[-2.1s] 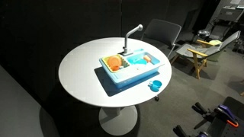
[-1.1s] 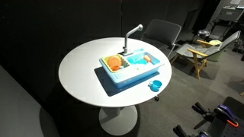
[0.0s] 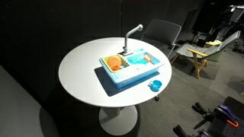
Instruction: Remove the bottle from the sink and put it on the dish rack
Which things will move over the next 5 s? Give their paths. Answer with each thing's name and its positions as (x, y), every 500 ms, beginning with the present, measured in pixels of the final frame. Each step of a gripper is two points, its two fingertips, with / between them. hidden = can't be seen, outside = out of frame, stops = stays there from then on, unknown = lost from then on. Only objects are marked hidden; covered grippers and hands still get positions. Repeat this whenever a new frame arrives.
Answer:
gripper: (211, 42)/(200, 47) (197, 37)/(189, 42) (185, 35)/(179, 41) (174, 37)/(168, 42) (166, 40)/(161, 46) (159, 44)/(154, 50) (155, 49)/(150, 56) (153, 54)/(148, 60) (152, 56)/(147, 62) stops

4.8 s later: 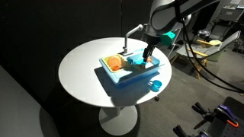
small translucent yellowish bottle: (140, 67) (140, 67) (140, 67) (140, 67) (141, 67) (141, 67) (141, 67) (141, 66) (142, 65) (143, 63) (144, 62)
gripper: (150, 55)/(145, 61) (149, 56)/(144, 62) (143, 58)/(138, 64) (141, 62)/(136, 68) (141, 65)/(136, 71) (140, 66)/(137, 70) (139, 68)/(138, 70) (139, 69)/(138, 70) (139, 68)/(138, 69) (140, 66)/(139, 68) (141, 65)/(140, 66)

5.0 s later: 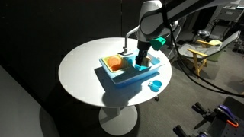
small translucent yellowish bottle: (144, 62) (145, 59) (146, 56) (149, 56) (152, 58) (156, 57) (161, 51) (164, 42) (165, 37) stops
gripper: (141, 65)/(140, 66) (142, 63)/(141, 64) (142, 60)/(141, 61) (145, 60)/(143, 61) (148, 63)/(147, 64) (151, 62)/(150, 63) (154, 56)/(153, 58) (158, 47)/(157, 48) (159, 43)/(157, 44) stops

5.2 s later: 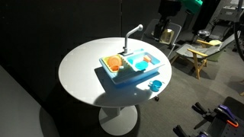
small translucent yellowish bottle: (165, 36) (165, 36) (165, 36) (164, 34) (163, 33) (159, 35) (153, 38) (146, 39) (138, 40) (135, 44) (131, 47)
gripper: (159, 42)/(157, 43) (159, 42)/(157, 43) (159, 42)/(157, 43) (158, 40)/(156, 42) (157, 38)/(155, 40) (152, 41)/(151, 43) (147, 43)/(146, 45) (140, 45)/(139, 46) (133, 45)/(132, 46) (129, 49)/(128, 50) (126, 52)/(125, 54)

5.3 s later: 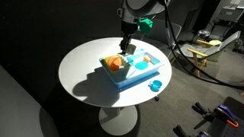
small translucent yellowish bottle: (130, 49) (123, 61) (122, 64) stops
gripper: (126, 52)/(124, 54) (127, 48)/(123, 54) (127, 47)/(122, 54) (129, 46)/(124, 53) (134, 43)/(127, 49) (144, 42)/(136, 48) (155, 41)/(145, 48) (167, 42)/(157, 49) (178, 42)/(168, 49) (190, 40)/(180, 47) (201, 42)/(191, 47)

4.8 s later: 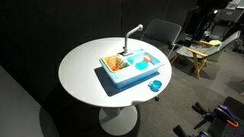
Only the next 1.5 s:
gripper: (197, 41)/(187, 47) (203, 42)/(193, 48) stops

